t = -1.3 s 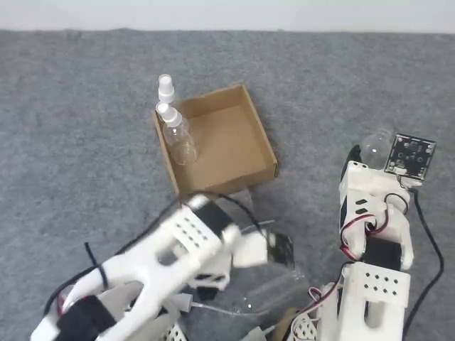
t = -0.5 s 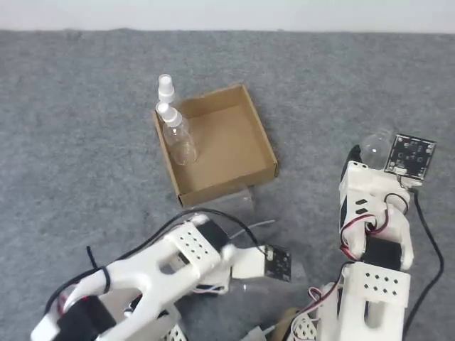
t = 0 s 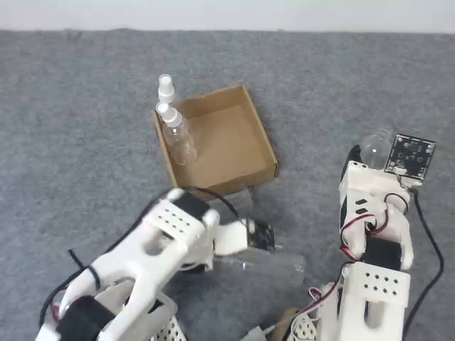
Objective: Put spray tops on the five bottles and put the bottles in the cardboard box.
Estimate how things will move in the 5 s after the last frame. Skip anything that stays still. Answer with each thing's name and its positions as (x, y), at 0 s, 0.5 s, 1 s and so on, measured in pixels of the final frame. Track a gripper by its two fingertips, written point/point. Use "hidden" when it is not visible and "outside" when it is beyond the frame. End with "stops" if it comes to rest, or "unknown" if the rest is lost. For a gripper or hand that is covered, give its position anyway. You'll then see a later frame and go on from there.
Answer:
white spray top with tube: (188, 256) (179, 251) (170, 246) (161, 242) (147, 240) (134, 239) (124, 238) stops
left gripper: (171, 246)/(171, 259) (161, 240)/(163, 253) (151, 234)/(155, 247) (141, 229)/(148, 242) (122, 226)/(134, 235) (104, 224)/(121, 228) (90, 223)/(110, 221) (93, 230)/(109, 216) (95, 234)/(109, 218) (97, 235)/(109, 220) (99, 234)/(107, 222)

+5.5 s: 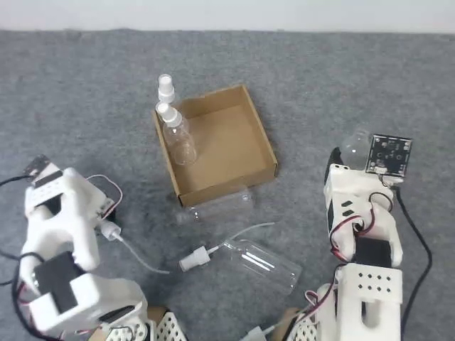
white spray top with tube: (119, 238) (113, 229) (106, 221) (100, 212) (95, 184) (104, 167) (101, 167) (100, 166) (101, 158) (110, 156) (115, 156)
clear plastic bottle: (355, 156) (344, 159) (333, 161) (323, 163) (323, 163) (323, 163) (312, 165) (300, 167) (282, 172) (263, 182) (255, 188)
left gripper: (100, 232)/(109, 220) (91, 224)/(100, 212) (83, 216)/(91, 205) (75, 208)/(82, 197) (69, 178)/(76, 167) (77, 158)/(82, 147) (72, 156)/(77, 143) (69, 152)/(72, 140) (72, 148)/(72, 136) (83, 145)/(84, 133) (89, 145)/(89, 133)
right gripper: (337, 147)/(371, 151) (327, 150)/(360, 153) (317, 154)/(349, 154) (306, 157)/(338, 156) (306, 157)/(338, 156) (306, 157)/(338, 156) (295, 160)/(327, 156) (282, 163)/(313, 157) (263, 171)/(293, 159) (245, 183)/(274, 162) (236, 191)/(262, 167)

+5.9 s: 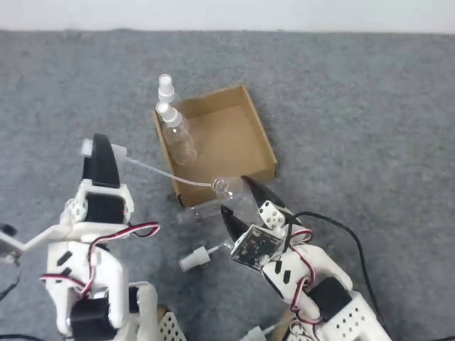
white spray top with tube: (124, 158) (134, 160) (139, 158) (155, 163) (171, 168) (188, 176) (203, 184) (210, 189) (215, 192) stops
left gripper: (98, 146)/(100, 134) (107, 146)/(111, 134) (112, 146)/(118, 132) (129, 147)/(136, 135) (147, 149)/(155, 137) (166, 155)/(176, 145) (184, 162)/(195, 153) (192, 171)/(203, 163) (195, 177)/(210, 168) (193, 177)/(215, 167) (191, 177)/(220, 166)
right gripper: (221, 205)/(242, 176) (222, 207)/(242, 178) (220, 211)/(238, 180) stops

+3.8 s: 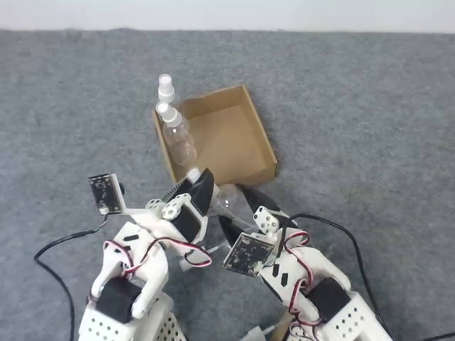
white spray top with tube: (215, 192) (214, 191) (214, 191) (214, 190) (214, 190) (224, 174) (221, 174) (225, 173) (229, 178) (234, 188) (236, 185)
clear plastic bottle: (238, 206) (238, 205) (239, 204) (239, 204) (239, 204) (242, 195) (238, 197) (238, 197) (237, 196) (236, 196) (237, 192)
left gripper: (196, 177)/(208, 168) (194, 177)/(213, 167) (192, 177)/(218, 167) (174, 172)/(203, 158) (146, 165)/(175, 145) (144, 159)/(173, 139) (161, 157)/(190, 141) (179, 161)/(209, 148) (184, 166)/(215, 155) (187, 172)/(219, 162) (155, 163)/(186, 146)
right gripper: (218, 215)/(235, 183) (219, 213)/(237, 182) (219, 212)/(238, 181) (220, 211)/(239, 181) (220, 211)/(239, 181) (224, 197)/(249, 171) (217, 199)/(243, 173) (217, 199)/(244, 173) (218, 198)/(244, 173) (217, 199)/(243, 173) (220, 197)/(247, 171)

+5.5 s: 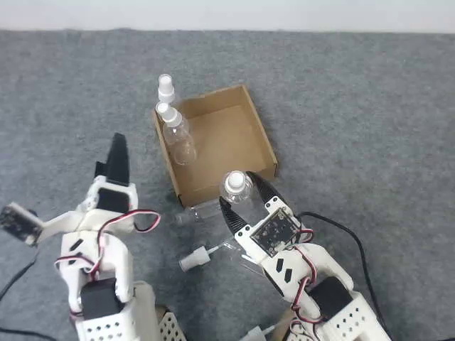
white spray top with tube: (236, 185) (237, 184) (241, 181) (245, 180) (260, 168) (265, 159) (258, 142) (247, 118) (237, 94) (213, 90) (205, 104)
clear plastic bottle: (237, 192) (238, 191) (241, 188) (243, 187) (252, 176) (249, 164) (238, 145) (226, 124) (215, 102) (206, 111) (203, 126)
left gripper: (98, 162)/(119, 134) (72, 166)/(85, 141) (56, 159)/(59, 152) (53, 155)/(57, 149) (65, 151)/(68, 147) (70, 150)/(73, 147) stops
right gripper: (220, 197)/(247, 171) (220, 196)/(248, 171) (224, 194)/(252, 169) (228, 192)/(256, 169) (237, 180)/(269, 163) (236, 169)/(273, 152) (226, 151)/(268, 134) (214, 130)/(259, 113) (202, 109)/(250, 91) (188, 112)/(228, 91) (187, 127)/(220, 108)

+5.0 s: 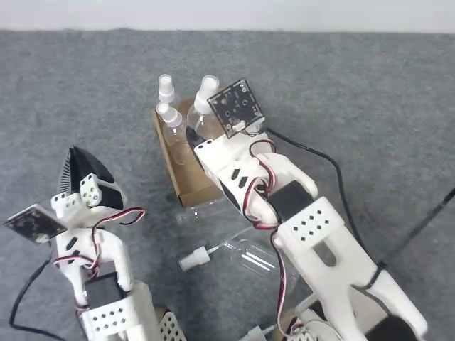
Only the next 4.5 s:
white spray top with tube: (205, 104) (191, 124) (192, 135) (186, 151) (185, 155) (186, 157) (193, 156) (189, 160) stops
clear plastic bottle: (203, 126) (193, 145) (193, 154) (189, 169) (188, 171) (189, 173) (191, 174) stops
right gripper: (187, 127)/(220, 108) (176, 148)/(208, 129) (178, 156)/(208, 139) (172, 170)/(201, 153) (173, 174)/(200, 156) (173, 175)/(201, 158) (179, 187)/(212, 155) (180, 188)/(214, 156) stops

